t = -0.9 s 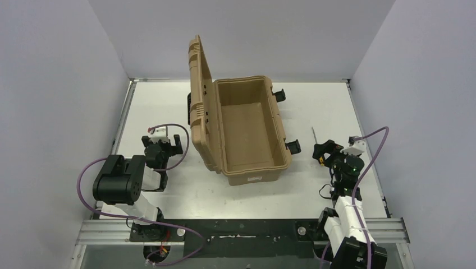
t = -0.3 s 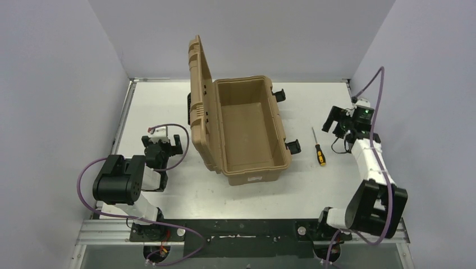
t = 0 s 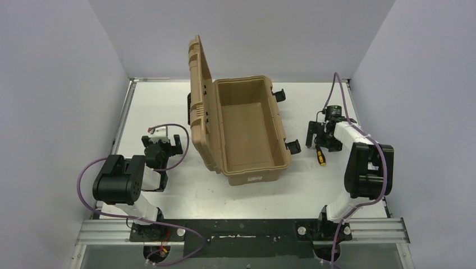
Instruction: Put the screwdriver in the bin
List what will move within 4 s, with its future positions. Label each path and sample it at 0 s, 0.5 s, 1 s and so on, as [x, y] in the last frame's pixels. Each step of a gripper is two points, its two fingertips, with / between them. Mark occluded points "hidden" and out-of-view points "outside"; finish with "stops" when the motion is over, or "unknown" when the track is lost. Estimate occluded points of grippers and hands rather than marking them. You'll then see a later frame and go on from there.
black and yellow screwdriver: [318, 147] [321, 144] [320, 91] [275, 118] [247, 137] stops
right gripper: [308, 146]/[328, 149] [319, 147]/[324, 148] [316, 93]/[321, 95] [273, 121]/[278, 121] [245, 141]/[250, 140] [238, 134]/[253, 133] [255, 114]/[272, 114] [298, 120]/[313, 123] [309, 147]/[322, 151]

